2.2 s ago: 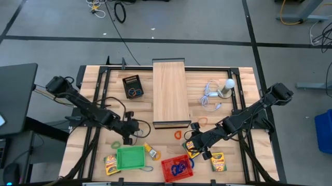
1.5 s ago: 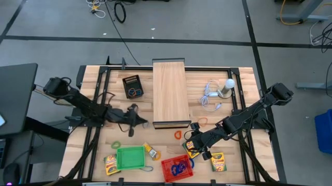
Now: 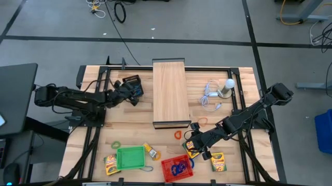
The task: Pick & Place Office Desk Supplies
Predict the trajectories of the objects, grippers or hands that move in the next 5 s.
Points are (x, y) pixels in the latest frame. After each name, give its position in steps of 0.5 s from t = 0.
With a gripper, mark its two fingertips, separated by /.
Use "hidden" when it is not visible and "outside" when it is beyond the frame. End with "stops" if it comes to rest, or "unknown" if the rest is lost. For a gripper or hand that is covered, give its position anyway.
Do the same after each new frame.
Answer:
orange rubber band: (203, 121) (203, 121) (203, 121) hidden hidden hidden hidden (172, 134) (169, 125) (168, 122) (168, 122)
robot's left gripper: (134, 87)/(136, 89) (133, 84)/(138, 89) (141, 86)/(144, 92) (141, 86)/(144, 92) (141, 86)/(144, 93) (142, 88)/(145, 94) (145, 93)/(146, 101) (147, 105)/(145, 113) (163, 115)/(160, 123) (171, 118)/(166, 127) (169, 122)/(169, 123)
robot's right gripper: (189, 149)/(187, 143) (190, 149)/(187, 142) (199, 138)/(198, 132) (203, 128)/(203, 123) (203, 126)/(203, 125) (204, 138)/(204, 138) (189, 147)/(189, 147) (174, 138)/(174, 138) (170, 128)/(170, 128) (169, 125)/(169, 125) (169, 125)/(169, 125)

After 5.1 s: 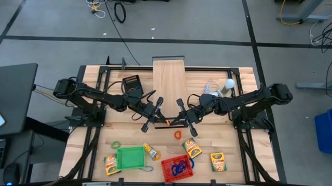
orange rubber band: (168, 122) (167, 125) (165, 125) (162, 118) (158, 107) (153, 99) (147, 94) (141, 89) (139, 88) (139, 87) hidden
robot's left gripper: (169, 123)/(169, 123) (169, 124)/(168, 124) (168, 123)/(168, 123) (166, 120)/(166, 120) (162, 107)/(162, 107) (145, 87)/(145, 87) (135, 84)/(135, 84) (133, 88)/(133, 88) (134, 83)/(137, 86) (133, 84)/(136, 88) (146, 84)/(148, 89)
robot's right gripper: (169, 125)/(169, 125) (169, 125)/(168, 122) (172, 131)/(168, 121) (191, 131)/(186, 121) (205, 130)/(200, 121) (208, 125)/(204, 116) (206, 124)/(203, 116) (204, 121)/(202, 113) (204, 122)/(203, 114) (204, 123)/(203, 115) (200, 122)/(200, 115)

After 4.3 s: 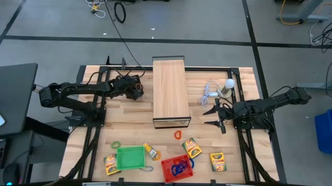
light blue rubber band: hidden hidden hidden hidden hidden hidden hidden (192, 123) (188, 121) (186, 111) (185, 104)
robot's left gripper: (132, 84)/(136, 88) (140, 83)/(143, 87) (147, 85)/(149, 91) (147, 85)/(149, 91) (147, 86)/(149, 91) (148, 86)/(150, 91) (148, 87)/(150, 92) (149, 89)/(150, 94) (157, 94)/(157, 100) (172, 95)/(170, 105) (185, 98)/(182, 107)
robot's right gripper: (204, 122)/(203, 114) (203, 123)/(202, 116) (196, 120)/(196, 113) (191, 119)/(190, 112) (188, 120)/(188, 114) (191, 120)/(191, 119) (197, 123)/(197, 123) (201, 127)/(201, 127) (193, 117)/(193, 117) (190, 107)/(190, 107) (190, 102)/(190, 102)

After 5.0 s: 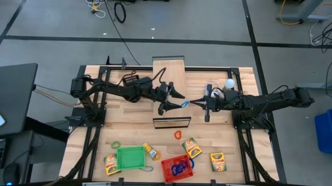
light blue rubber band: (185, 104) (185, 104) (186, 103) (185, 103) (184, 100) (182, 96) (168, 91) (151, 87) (135, 82) hidden hidden
robot's left gripper: (185, 98)/(182, 107) (188, 103)/(185, 111) (188, 105)/(187, 108) (187, 108)/(187, 108) (186, 106)/(186, 106) (184, 102)/(184, 102) (164, 91)/(164, 91) (142, 82)/(142, 82) (134, 86)/(134, 86) (134, 89)/(136, 90) (138, 85)/(141, 89)
robot's right gripper: (190, 102)/(190, 102) (190, 102)/(190, 102) (190, 101)/(190, 101) (190, 103)/(190, 100) (191, 108)/(191, 99) (208, 111)/(206, 103) (210, 116)/(208, 107) stops

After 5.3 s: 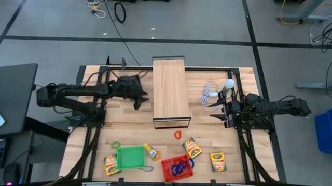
gray rubber band: (146, 168) (146, 168) (146, 168) hidden hidden hidden hidden hidden (156, 177) (156, 159) (148, 123)
robot's left gripper: (148, 95)/(149, 100) (149, 127)/(147, 133) (150, 149)/(147, 156) (153, 161)/(149, 168) (153, 165)/(150, 172) (153, 165)/(150, 170) (151, 168)/(151, 168) (152, 169)/(152, 169) (158, 178)/(158, 178) (158, 158)/(158, 158) (151, 121)/(151, 121)

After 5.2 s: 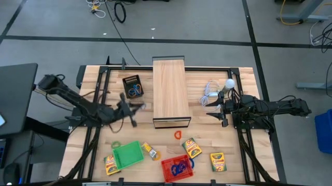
gray rubber band: (143, 106) hidden hidden hidden hidden hidden (134, 91) stops
robot's left gripper: (144, 103)/(144, 103) (134, 83)/(134, 84) (132, 83)/(132, 83) (133, 83)/(134, 85) (132, 83)/(137, 88) (148, 92)/(150, 98) (151, 121)/(149, 128) (152, 138)/(148, 146) (152, 146)/(148, 153) stops
robot's right gripper: (206, 113)/(205, 106) (206, 113)/(205, 106) (206, 113)/(205, 106) (206, 114)/(205, 106) (206, 114)/(205, 106) (206, 114)/(205, 106) (204, 115)/(203, 107) (202, 117)/(200, 109) (204, 120)/(203, 112) stops

